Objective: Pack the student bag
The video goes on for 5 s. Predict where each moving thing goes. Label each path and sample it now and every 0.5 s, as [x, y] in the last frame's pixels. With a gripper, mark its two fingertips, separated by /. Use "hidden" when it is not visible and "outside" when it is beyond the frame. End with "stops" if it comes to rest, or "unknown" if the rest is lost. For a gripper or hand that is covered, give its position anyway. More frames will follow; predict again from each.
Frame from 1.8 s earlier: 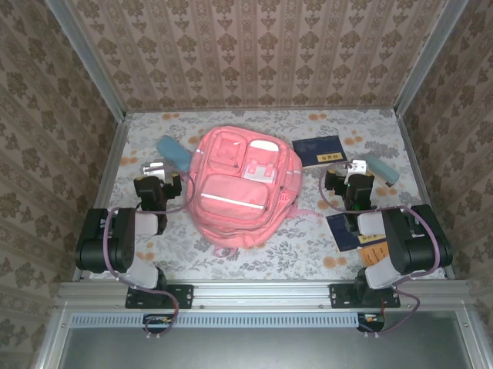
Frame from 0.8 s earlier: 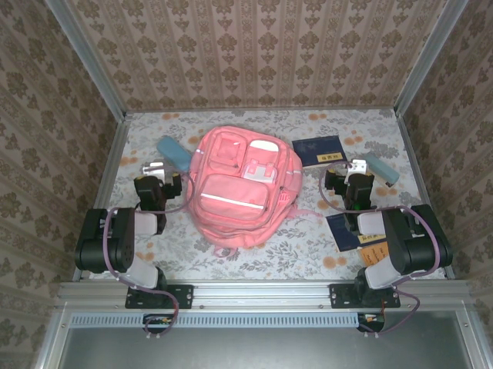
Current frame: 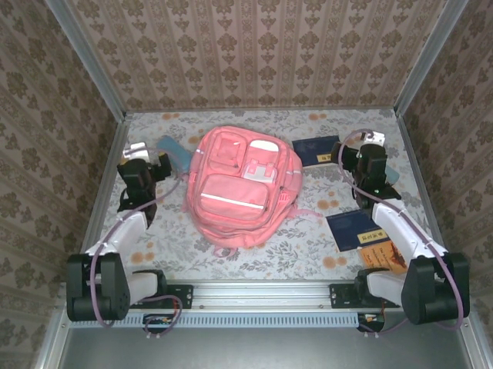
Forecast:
pink backpack: [243, 187] [243, 187] [243, 185] [238, 178] [235, 171] [235, 171] [235, 171] [236, 171] [241, 168] stops
blue glasses case: [175, 153] [175, 153] [175, 153] [170, 150] [166, 148] stops
robot's left gripper: [131, 162]/[159, 155] [191, 158]/[214, 157] [224, 176]/[239, 176] [217, 164]/[233, 162] [238, 167]/[255, 173] [254, 172]/[265, 176] [253, 174]/[262, 177] [258, 173]/[258, 173] [248, 159]/[248, 159] stops
robot's right gripper: [341, 145]/[369, 152] [284, 176]/[303, 182] [275, 175]/[292, 182] [267, 155]/[282, 161] [304, 170]/[326, 179] [306, 179]/[328, 189] [305, 179]/[327, 189] [305, 180]/[325, 187] [290, 178]/[301, 176] [282, 179]/[288, 176] [279, 181]/[286, 178]

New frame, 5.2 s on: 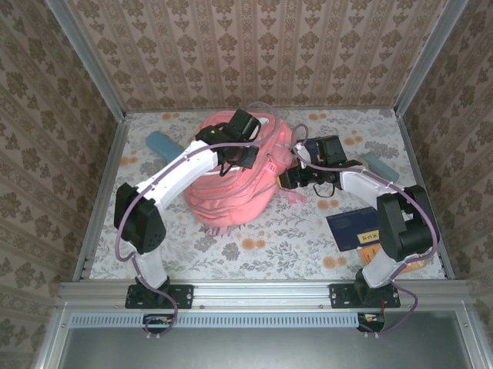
pink backpack: [239, 168] [236, 167] [235, 167] [237, 166] [242, 164] [245, 164] [248, 161] [250, 158] [250, 156] [244, 157] [243, 159]
robot's left gripper: [245, 156]/[245, 156] [239, 154]/[239, 154] [238, 153]/[238, 153] [242, 152]/[242, 152] [231, 143]/[246, 144] [242, 161]/[254, 173] [253, 173]/[258, 180] [260, 171]/[260, 171] [260, 162]/[260, 162] [254, 160]/[254, 160] [254, 161]/[254, 161]
robot's right gripper: [277, 180]/[285, 176] [273, 184]/[279, 180] [276, 181]/[276, 181] [264, 199]/[264, 199] [281, 182]/[281, 182] [286, 181]/[286, 181] [287, 181]/[287, 181] [285, 186]/[285, 186] [265, 196]/[266, 196] [282, 171]/[293, 177] [268, 171]/[275, 178]

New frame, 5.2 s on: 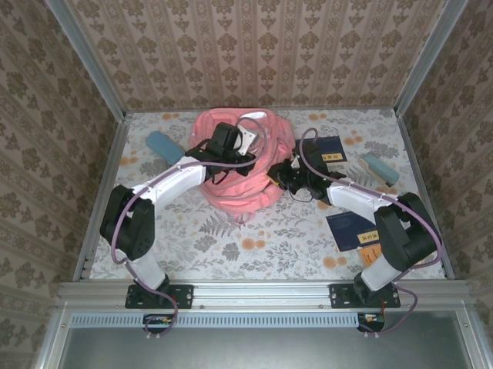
pink backpack: [243, 159] [230, 153] [224, 151] [222, 151] [221, 151] [221, 151] [220, 151] [226, 153] [233, 154] [239, 155] [240, 155]
robot's left gripper: [252, 160]/[253, 161] [218, 167]/[233, 168] [230, 187]/[240, 185] [231, 186]/[238, 183] [231, 184]/[237, 182] [232, 183]/[235, 182] [230, 184]/[236, 182] [230, 184]/[230, 184] [221, 186]/[221, 186] [219, 193]/[219, 193] [226, 192]/[226, 192]
robot's right gripper: [266, 174]/[268, 177] [249, 165]/[249, 165] [238, 161]/[238, 161] [236, 162]/[236, 162] [235, 162]/[235, 162] [235, 161]/[235, 161] [234, 163]/[234, 163] [234, 163]/[235, 163] [252, 167]/[253, 167] [266, 169]/[272, 174] [263, 174]/[264, 176]

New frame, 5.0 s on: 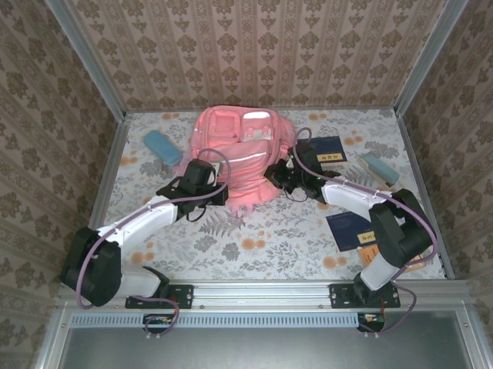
pink backpack: [240, 155] [249, 155] [244, 155] [234, 156] [229, 158] stops
navy book with short yellow label: [319, 151] [319, 151] [319, 151] [319, 151] [319, 151] [319, 151] [318, 157] [306, 187] [298, 205] [295, 207] [292, 209]
robot's left gripper: [226, 192]/[226, 192] [207, 186]/[207, 186] [197, 178]/[197, 178] [182, 186]/[187, 185] [173, 170]/[197, 164] [174, 166]/[200, 160] [183, 168]/[207, 163] [194, 170]/[218, 166] [220, 170]/[242, 169] [237, 179]/[258, 176] [239, 181]/[259, 178]
robot's right gripper: [264, 175]/[264, 176] [280, 174]/[280, 174] [280, 172]/[280, 172] [264, 167]/[267, 170] [303, 156]/[320, 166] [290, 136]/[305, 144] [292, 152]/[307, 160] [296, 198]/[313, 207] [304, 187]/[322, 194] [304, 190]/[322, 195] [297, 214]/[313, 217]

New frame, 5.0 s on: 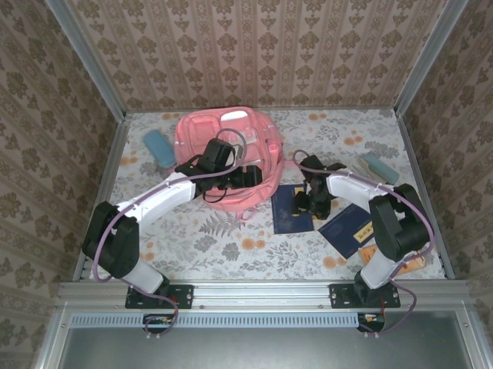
navy book with short yellow label: [292, 209] [283, 210] [284, 211] [284, 211] [284, 211] [283, 211] [283, 211] [286, 207] [295, 190] [264, 170] [253, 168]
robot's left gripper: [239, 181]/[259, 178] [255, 198]/[269, 198] [262, 210]/[272, 211] [264, 211]/[274, 213] [263, 211]/[274, 214] [264, 212]/[272, 214] [264, 212]/[271, 214] [264, 210]/[275, 214] [236, 167]/[253, 164] [232, 170]/[247, 161] [237, 166]/[248, 157]
robot's right gripper: [296, 214]/[312, 217] [295, 212]/[310, 217] [297, 214]/[306, 217] [298, 213]/[307, 217] [297, 212]/[306, 217] [297, 213]/[304, 217] [297, 210]/[302, 212] [301, 207]/[301, 207] [306, 188]/[306, 188] [280, 166]/[280, 166] [268, 164]/[268, 164]

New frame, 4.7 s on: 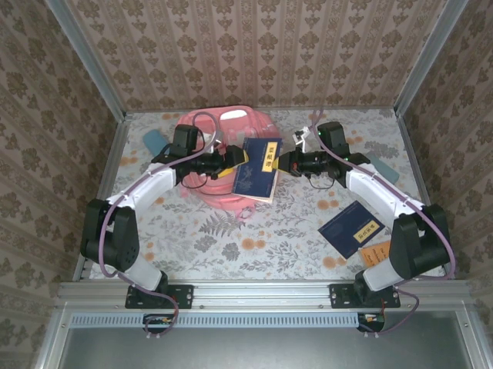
navy book with short yellow label: [257, 169] [250, 167] [246, 156] [242, 133] [243, 127] [247, 134] [285, 142] [310, 150] [313, 156] stops
robot's left gripper: [233, 169]/[247, 160] [241, 162]/[246, 157] [238, 152]/[239, 151] [233, 126]/[233, 125] [233, 122]/[234, 120] [231, 133]/[233, 125] [211, 168]/[231, 159] [235, 167]/[255, 178] [238, 173]/[249, 183] [238, 170]/[248, 183] [245, 168]/[247, 171]
robot's right gripper: [273, 166]/[273, 166] [267, 163]/[267, 163] [271, 154]/[283, 165] [259, 147]/[264, 163] [256, 136]/[256, 152] [261, 141]/[262, 143] [300, 148]/[301, 150] [320, 155]/[322, 156] [321, 161]/[323, 162] [321, 163]/[323, 165] [324, 164]/[326, 166]

